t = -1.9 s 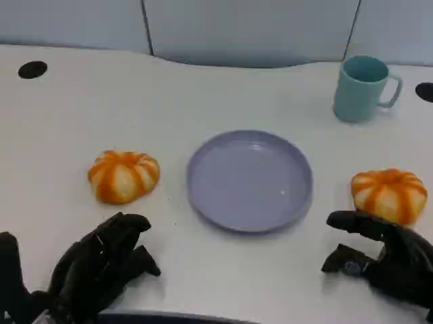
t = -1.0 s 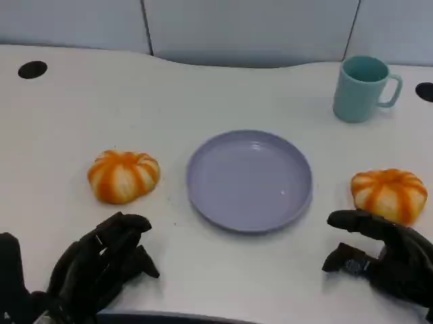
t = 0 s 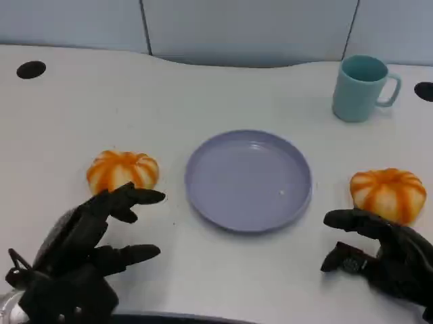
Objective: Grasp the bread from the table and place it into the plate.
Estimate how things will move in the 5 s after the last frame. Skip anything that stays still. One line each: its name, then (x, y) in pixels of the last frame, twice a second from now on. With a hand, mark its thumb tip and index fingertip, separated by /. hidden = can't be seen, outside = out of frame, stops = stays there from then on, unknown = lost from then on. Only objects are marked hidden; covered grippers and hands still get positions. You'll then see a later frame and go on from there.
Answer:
left robot hand: (158, 250)/(163, 196) (137, 232)/(154, 167) (127, 212)/(143, 143) (121, 204)/(133, 143) (120, 199)/(129, 150) (121, 198)/(135, 156) (124, 197)/(141, 161) (126, 197)/(140, 163) (125, 198)/(139, 165) (124, 198)/(138, 167) (126, 194)/(139, 164)
right robot hand: (323, 268)/(326, 219) (322, 269)/(324, 220) (322, 270)/(324, 221) (323, 271)/(325, 221) (322, 270)/(325, 221) (322, 272)/(325, 223) (322, 274)/(325, 225) (322, 277)/(325, 228) stops

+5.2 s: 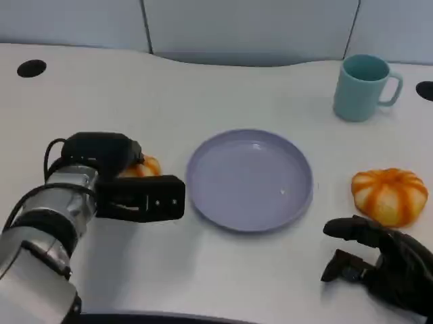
orange-striped bread roll: (127, 176) (130, 159) (158, 134) (184, 120) (230, 133) (251, 155) (245, 164) (245, 173) (241, 177) (237, 180) (237, 180)
left robot hand: (128, 190)/(141, 161) (131, 173)/(142, 145) (154, 151)/(166, 125) (177, 142)/(193, 112) (218, 156)/(237, 126) (235, 176)/(259, 146) (232, 184)/(254, 155) (231, 188)/(256, 160) (229, 190)/(260, 154) (228, 185)/(260, 140) (227, 176)/(255, 124)
right robot hand: (323, 279)/(325, 229) (323, 277)/(325, 228) (322, 274)/(324, 225) (321, 273)/(323, 224) (320, 271)/(323, 223) (318, 272)/(320, 223) stops

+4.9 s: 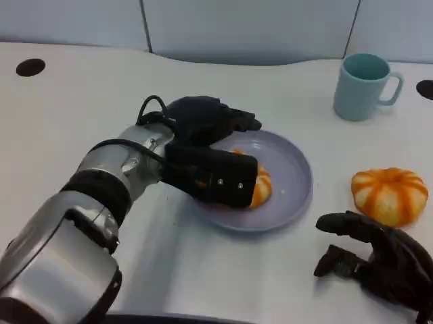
left robot hand: (228, 177)/(259, 126) (225, 171)/(239, 118) (218, 165)/(231, 111) (195, 153)/(204, 104) (190, 155)/(199, 107) (179, 170)/(166, 126) (169, 198)/(156, 150) (163, 222)/(149, 173) (162, 239)/(145, 192) (159, 252)/(142, 207) (156, 258)/(138, 214)

